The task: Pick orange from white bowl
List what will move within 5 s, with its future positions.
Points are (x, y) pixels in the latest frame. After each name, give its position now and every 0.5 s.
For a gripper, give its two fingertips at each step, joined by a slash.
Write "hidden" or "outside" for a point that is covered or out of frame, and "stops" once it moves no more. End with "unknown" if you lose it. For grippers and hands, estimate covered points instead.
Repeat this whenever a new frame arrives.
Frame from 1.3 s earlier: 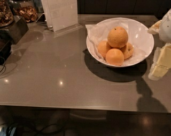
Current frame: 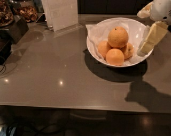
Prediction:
robot gripper: (140, 54)/(138, 15) (140, 51)/(140, 12) (139, 48)/(141, 10) (134, 45)/(136, 13) (129, 43)/(132, 16) (124, 45)/(126, 21) (121, 46)/(121, 25) (118, 46)/(120, 26) (116, 45)/(119, 28) (115, 44)/(118, 29) (115, 44)/(118, 28)

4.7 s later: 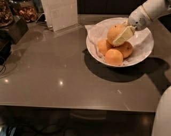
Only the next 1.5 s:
large orange: (117, 35) (119, 34) (126, 31) (137, 39)
robot gripper: (115, 44)/(118, 29) (117, 43)/(120, 27) (123, 41)/(127, 23) (133, 49)/(138, 29)

